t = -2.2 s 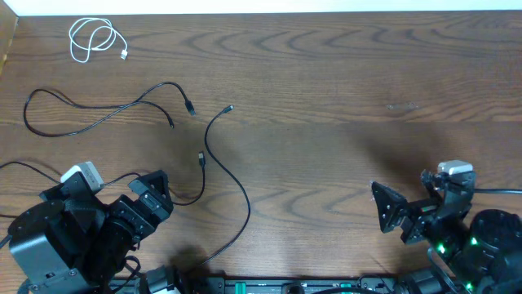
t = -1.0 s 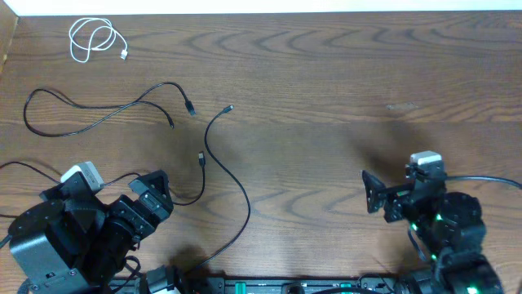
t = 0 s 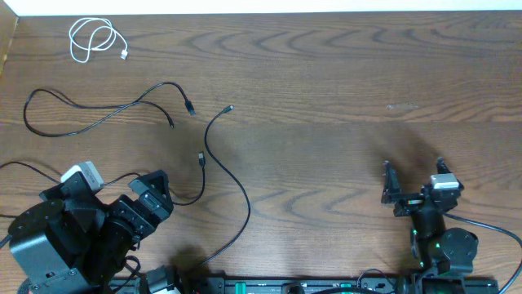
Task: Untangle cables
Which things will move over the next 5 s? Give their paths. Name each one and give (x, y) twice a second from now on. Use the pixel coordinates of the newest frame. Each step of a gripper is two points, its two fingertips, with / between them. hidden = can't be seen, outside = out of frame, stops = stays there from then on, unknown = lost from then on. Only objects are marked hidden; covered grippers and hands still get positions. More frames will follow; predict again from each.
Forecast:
robot's left gripper: (128, 199)/(164, 173) (128, 199)/(164, 173) (128, 199)/(164, 173) (128, 199)/(164, 173) (128, 199)/(164, 173) (128, 199)/(164, 173) (140, 196)/(180, 177) (149, 168)/(195, 170) (157, 163)/(202, 171) (159, 159)/(204, 167) (163, 156)/(207, 164)

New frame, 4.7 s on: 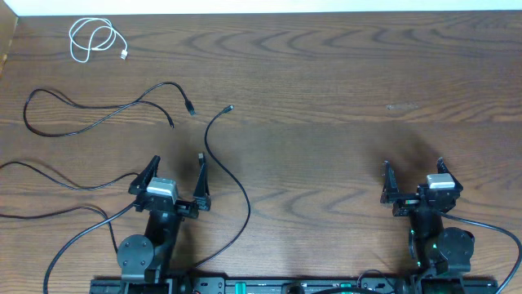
robot's left gripper: (161, 157)/(205, 165) (161, 157)/(204, 164) (153, 167)/(194, 165) stops

